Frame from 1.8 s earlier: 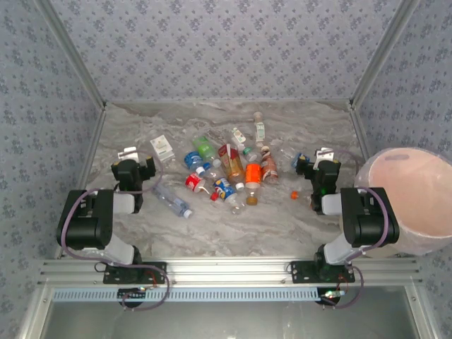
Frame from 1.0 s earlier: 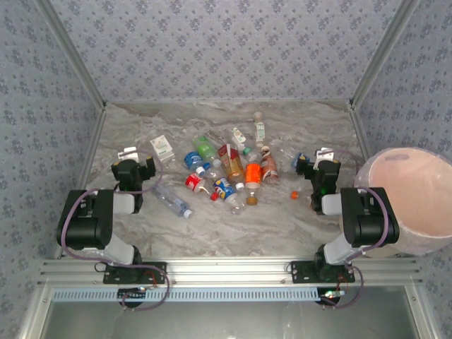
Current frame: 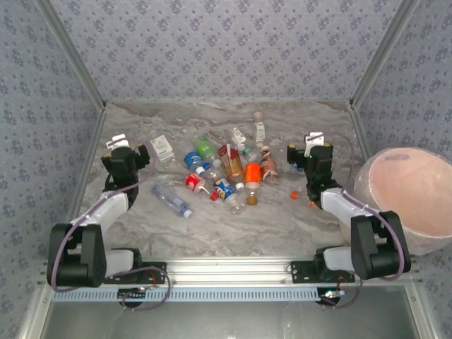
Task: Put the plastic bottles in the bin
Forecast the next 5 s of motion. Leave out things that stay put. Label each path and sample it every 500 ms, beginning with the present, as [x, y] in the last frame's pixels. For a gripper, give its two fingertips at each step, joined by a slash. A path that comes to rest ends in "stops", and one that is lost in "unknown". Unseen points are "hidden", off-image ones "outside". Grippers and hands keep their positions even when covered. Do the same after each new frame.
clear bluish bottle with white cap: [172, 200] [172, 200] [172, 200] [172, 200] [174, 184] [186, 163] [211, 147] [221, 145] [272, 138] [364, 140] [422, 157]
robot's left gripper: [113, 155]/[138, 147] [140, 181]/[161, 166] [148, 200]/[164, 180] [155, 198]/[165, 185] [156, 186]/[165, 177] [175, 135]/[184, 129] [211, 123]/[218, 122] [217, 123]/[224, 121] [206, 122]/[220, 119] [197, 127]/[213, 123] [195, 130]/[213, 125]
robot's right gripper: [294, 145]/[320, 145] [290, 143]/[315, 148] [282, 143]/[306, 147] [271, 146]/[296, 144] [264, 146]/[290, 141] [235, 157]/[254, 151] [210, 151]/[225, 143] [209, 149]/[217, 146] [254, 145]/[265, 143] [360, 135]/[381, 139] [402, 164]/[418, 173]

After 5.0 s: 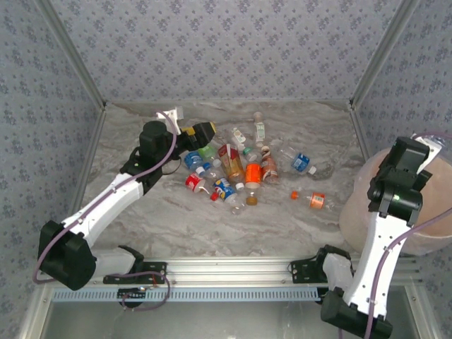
clear bottle with orange cap and label: [314, 200] [313, 199] [310, 197] [307, 195] [306, 195] [306, 195] [306, 195] [306, 195] [306, 195] [304, 193] [295, 180]
large pink bin: [401, 202] [396, 198] [391, 193] [387, 189] stops
robot's left gripper: [195, 130]/[213, 125] [194, 131]/[212, 126] [194, 133]/[212, 128] [193, 133]/[211, 128] [188, 136]/[207, 129] [169, 145]/[187, 132] [166, 150]/[184, 136] [165, 152]/[183, 140] [152, 157]/[171, 143] [149, 159]/[168, 144] [150, 160]/[169, 145]
robot's right gripper: [402, 164]/[418, 173] [382, 163]/[396, 171] [379, 151]/[393, 160] [370, 150]/[389, 162] [366, 148]/[390, 162] [339, 126]/[369, 132] [279, 175]/[297, 160] [296, 199]/[306, 181] [302, 204]/[306, 186] [299, 198]/[301, 185] [290, 182]/[295, 170]

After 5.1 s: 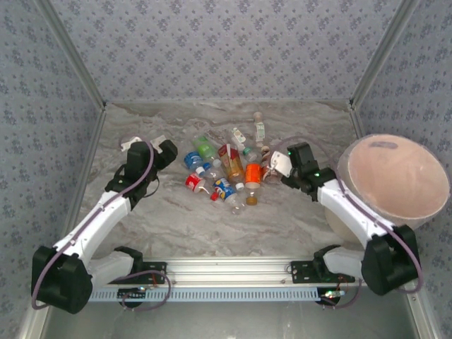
clear bottle with orange cap and label: [293, 178] [302, 148] [337, 120] hidden hidden hidden hidden [375, 196] hidden hidden hidden
robot's left gripper: [151, 160]/[169, 146] [156, 161]/[174, 146] [159, 162]/[176, 146] [160, 160]/[177, 143] [160, 156]/[176, 139] [161, 158]/[177, 141] [160, 161]/[176, 144] [158, 164]/[174, 146] [150, 159]/[170, 145] [154, 155]/[174, 144] [151, 157]/[171, 147]
robot's right gripper: [288, 175]/[295, 163] [287, 142]/[301, 136] [318, 112]/[337, 109] [379, 127]/[398, 132] [393, 162]/[408, 171] [391, 163]/[406, 173] [384, 159]/[405, 174] [380, 143]/[408, 164] [307, 129]/[332, 134] [282, 132]/[308, 132] [280, 134]/[306, 133]

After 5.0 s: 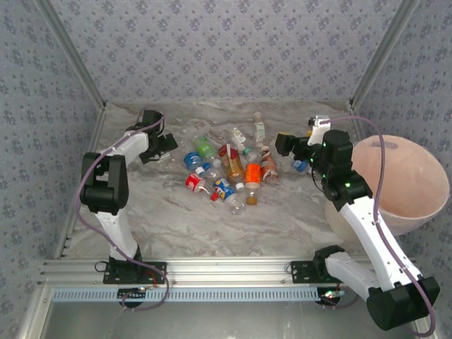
square clear bottle with white label: [162, 148] [160, 148] [178, 141] [195, 134] [215, 134] [227, 135] [238, 135] hidden hidden hidden hidden
robot's left gripper: [151, 157]/[171, 147] [151, 163]/[171, 155] [148, 160]/[166, 154] [173, 147]/[193, 146] [208, 145]/[225, 154] [215, 145]/[233, 156] [222, 146]/[239, 158] [209, 136]/[232, 148] [193, 134]/[219, 140] stops
robot's right gripper: [280, 134]/[306, 134] [276, 135]/[302, 133] [274, 135]/[300, 132] [254, 134]/[278, 134] [227, 125]/[246, 128] [225, 127]/[240, 130] [230, 125]/[240, 126] [285, 120]/[299, 121] [347, 125]/[366, 129] [384, 148]/[404, 157] [387, 173]/[409, 186]

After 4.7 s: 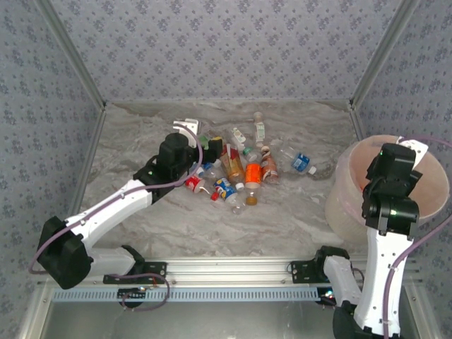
clear water bottle with blue label: [296, 160] [296, 160] [296, 160] [296, 160] [296, 160] [296, 160] [296, 158] [295, 155] [293, 151] [291, 145] [288, 136]
robot's left gripper: [193, 135]/[218, 139] [193, 135]/[218, 138] [190, 135]/[215, 135] [172, 141]/[197, 134] [160, 155]/[183, 144] [150, 161]/[172, 148] [147, 162]/[170, 149] [146, 164]/[168, 150] [146, 165]/[168, 152] [149, 174]/[169, 158] [153, 181]/[171, 164]
robot's right gripper: [388, 161]/[407, 171] [390, 173]/[417, 191] [386, 166]/[418, 187] [340, 136]/[370, 148] [274, 130]/[302, 127] [272, 145]/[296, 136] [280, 157]/[299, 145] [281, 167]/[295, 152] [282, 155]/[292, 146] [285, 138]/[297, 133] [277, 134]/[289, 131]

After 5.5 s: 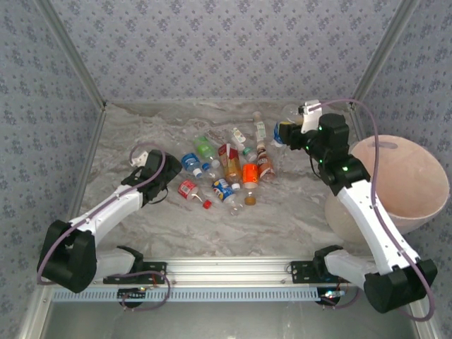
clear water bottle with blue label: [285, 127] [336, 129] [376, 131] hidden hidden hidden hidden hidden hidden hidden hidden
cola bottle with red cap and label: [191, 192] [189, 194] [186, 196] [186, 196] [187, 196] [190, 194] [188, 195] [186, 204] [186, 205] [187, 198] [187, 192]
robot's left gripper: [155, 181]/[173, 164] [157, 184]/[173, 166] [162, 190]/[177, 172] [165, 190]/[180, 172] [164, 188]/[179, 170] [164, 188]/[179, 171] [165, 192]/[182, 175] [175, 211]/[193, 194] [180, 212]/[197, 199] [183, 206]/[197, 199] [187, 186]/[200, 183]
robot's right gripper: [282, 124]/[295, 121] [327, 107]/[343, 108] [376, 123]/[394, 128] [384, 145]/[403, 150] [375, 162]/[404, 169] [370, 154]/[406, 167] [323, 125]/[351, 130] [299, 123]/[326, 122] [297, 125]/[326, 122] [292, 128]/[320, 125] [264, 130]/[290, 123]

